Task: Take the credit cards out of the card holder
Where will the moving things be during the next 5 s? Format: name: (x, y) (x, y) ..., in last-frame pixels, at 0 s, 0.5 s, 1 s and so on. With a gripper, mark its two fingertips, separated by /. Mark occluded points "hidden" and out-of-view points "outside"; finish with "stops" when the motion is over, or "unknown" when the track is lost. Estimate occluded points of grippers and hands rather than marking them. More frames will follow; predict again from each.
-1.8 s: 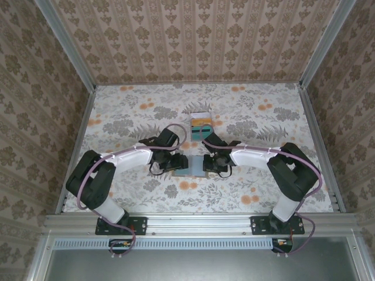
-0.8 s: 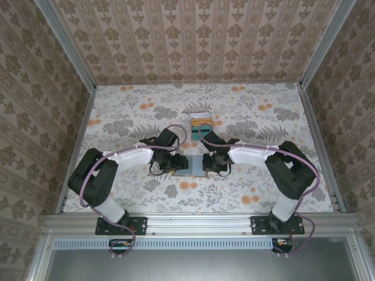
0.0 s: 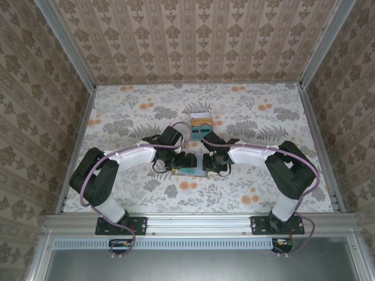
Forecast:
robot's left gripper: (181, 168)/(194, 166) (180, 167)/(197, 165) (177, 163)/(186, 161) (176, 166)/(181, 166) (175, 167)/(179, 166) (176, 167)/(180, 166) (176, 167)/(178, 167) (176, 166)/(177, 166) (174, 164)/(177, 163) (173, 167)/(176, 166) (174, 168)/(177, 167)
robot's right gripper: (206, 169)/(209, 170) (205, 168)/(210, 169) (202, 162)/(207, 162) (191, 162)/(196, 164) (186, 162)/(190, 164) (186, 163)/(189, 164) (188, 163)/(189, 164) (193, 164)/(193, 164) (190, 165)/(191, 166) (186, 163)/(189, 164) (187, 166)/(189, 166)

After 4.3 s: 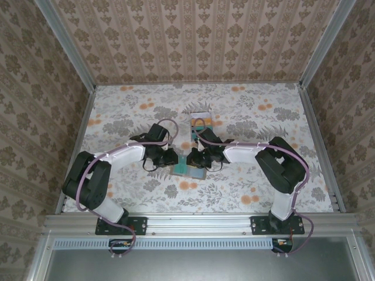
teal credit card: (180, 164) (181, 164) (182, 164) (182, 164) (184, 164) (185, 164) (185, 164) (191, 164) (203, 158) (207, 133) (199, 135)
robot's left gripper: (173, 164)/(176, 163) (173, 167)/(176, 167) (175, 168)/(177, 167) (175, 168)/(177, 168) (174, 168)/(175, 168) (174, 168)/(174, 168) (175, 168)/(175, 168) (174, 168)/(174, 168) (174, 167)/(175, 167) (168, 159)/(179, 156) (160, 153)/(176, 149)
robot's right gripper: (187, 164)/(189, 164) (186, 165)/(189, 166) (187, 166)/(189, 166) (187, 165)/(188, 166) (191, 166)/(192, 166) (189, 165)/(191, 166) (189, 165)/(189, 165) (196, 164)/(196, 164) (206, 160)/(206, 160) (210, 134)/(211, 133) (210, 129)/(211, 129)

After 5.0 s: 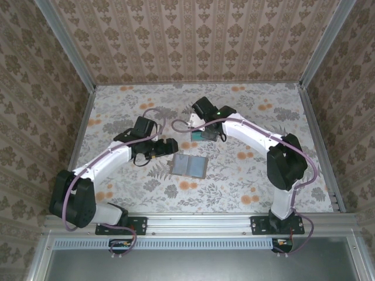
robot's left gripper: (160, 153)/(176, 149) (155, 155)/(171, 150) (154, 157)/(170, 152) (154, 157)/(170, 152) (156, 156)/(170, 151) (170, 165)/(178, 163) (173, 168)/(180, 167) (173, 169)/(181, 168) (177, 169)/(187, 167) (179, 164)/(196, 162) (190, 164)/(201, 163)
robot's right gripper: (210, 129)/(210, 129) (204, 129)/(204, 129) (203, 130)/(203, 130) (204, 127)/(205, 122) (204, 124)/(208, 119) (205, 151)/(212, 149) (204, 165)/(207, 165) stops

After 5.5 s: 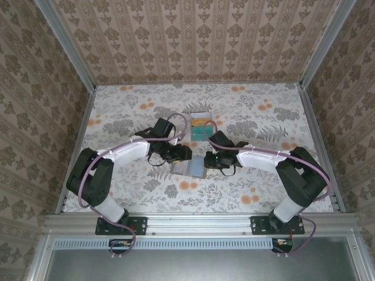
robot's left gripper: (183, 160)/(191, 159) (175, 167)/(179, 167) (180, 169)/(184, 168) stops
robot's right gripper: (206, 164)/(209, 164) (192, 161)/(196, 162) (190, 163)/(193, 163) (191, 166)/(194, 166) stops

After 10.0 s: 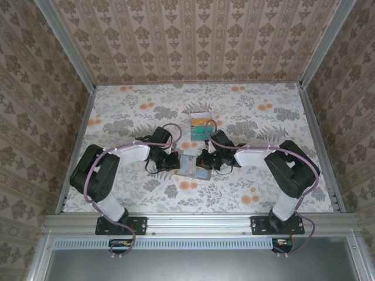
white credit card: (193, 165) (199, 164) (202, 163) (201, 159) hidden hidden hidden hidden hidden hidden hidden
robot's left gripper: (178, 169)/(178, 169) (178, 169)/(178, 169) (177, 169)/(178, 168) (171, 162)/(181, 160) (154, 155)/(172, 149) (142, 154)/(160, 146) (138, 155)/(156, 146) (137, 154)/(155, 145) (136, 154)/(153, 145) (135, 155)/(153, 146) (134, 156)/(152, 147)
robot's right gripper: (196, 165)/(197, 165) (202, 165)/(203, 165) (205, 165)/(206, 165) (204, 158)/(204, 158) (204, 156)/(205, 156) (201, 152)/(202, 152) (200, 152)/(200, 151) (201, 132)/(202, 131) (201, 119)/(201, 118) stops

